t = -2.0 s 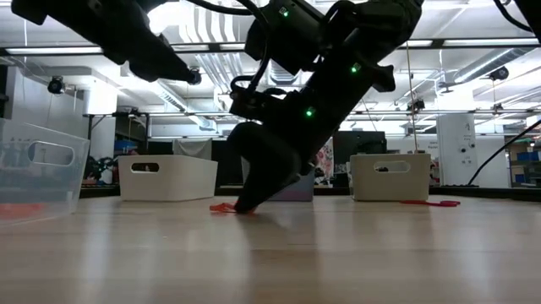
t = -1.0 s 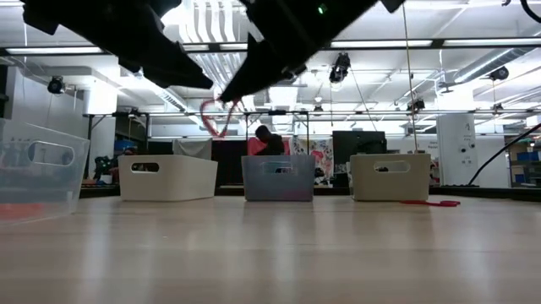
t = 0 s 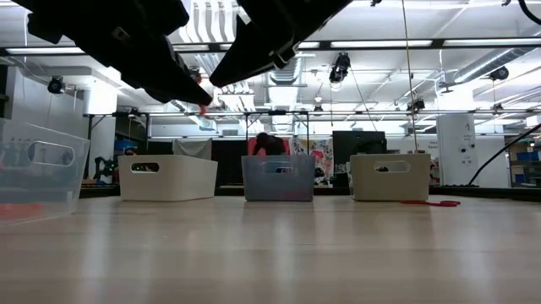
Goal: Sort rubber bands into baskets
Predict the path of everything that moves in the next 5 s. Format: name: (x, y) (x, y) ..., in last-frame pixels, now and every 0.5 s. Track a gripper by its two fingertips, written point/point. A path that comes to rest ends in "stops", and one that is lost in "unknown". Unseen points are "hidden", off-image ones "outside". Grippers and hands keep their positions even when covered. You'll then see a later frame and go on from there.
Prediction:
orange-red rubber band: (204, 92) (173, 107) (40, 72) hidden hidden hidden hidden hidden hidden hidden hidden
robot's left gripper: (207, 100)/(207, 100) (171, 105)/(171, 105) (43, 68)/(43, 68) outside outside outside (132, 66)/(116, 66) (137, 46)/(124, 46) (143, 16)/(130, 11) (148, 19)/(137, 16) (148, 19)/(138, 16)
robot's right gripper: (215, 79)/(218, 80) (219, 70)/(227, 73) (221, 73)/(229, 76) (221, 74)/(229, 77) (221, 74)/(229, 77) (237, 82)/(244, 85) (336, 127)/(340, 126) (400, 146)/(406, 144) (417, 175)/(431, 175) (423, 208)/(436, 204) (431, 213)/(431, 212)

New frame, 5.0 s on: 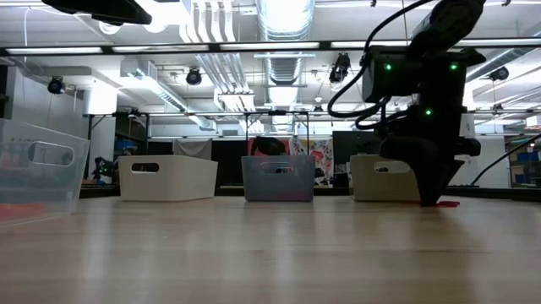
dark red rubber band: (431, 203) (411, 183) (324, 117) (292, 62) (286, 63) (284, 104) hidden hidden hidden hidden hidden
robot's left gripper: (148, 19)/(138, 16) (156, 12)/(146, 7) (166, 0)/outside (184, 15)/(178, 5) (199, 13)/(193, 2) (199, 12)/(193, 0) (199, 15)/(193, 0) (199, 17)/(193, 2) (200, 15)/outside (187, 16)/(178, 3) (135, 0)/outside
robot's right gripper: (431, 213)/(431, 212) (405, 175)/(405, 175) (322, 106)/(322, 106) (283, 42)/(283, 42) (282, 36)/(282, 36) (290, 83)/(290, 83) (270, 117)/(270, 117) (269, 129)/(276, 131) (250, 89)/(259, 92) (292, 65)/(296, 72) (367, 25)/(365, 34)

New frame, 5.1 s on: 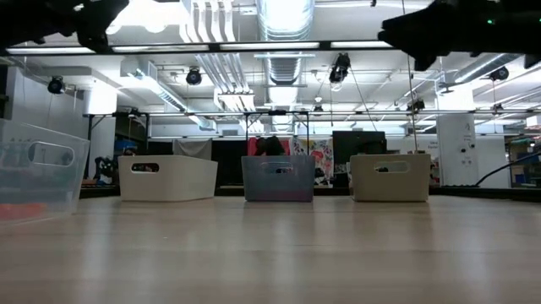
robot's left gripper: outside (136, 49)/(122, 36) (139, 67)/(126, 51) (141, 75)/(129, 60) (143, 81)/(130, 67) (144, 87)/(132, 73) stops
robot's right gripper: (378, 25)/(375, 33) (426, 24)/(422, 31) (413, 90)/(411, 95) (413, 109)/(411, 114) stops

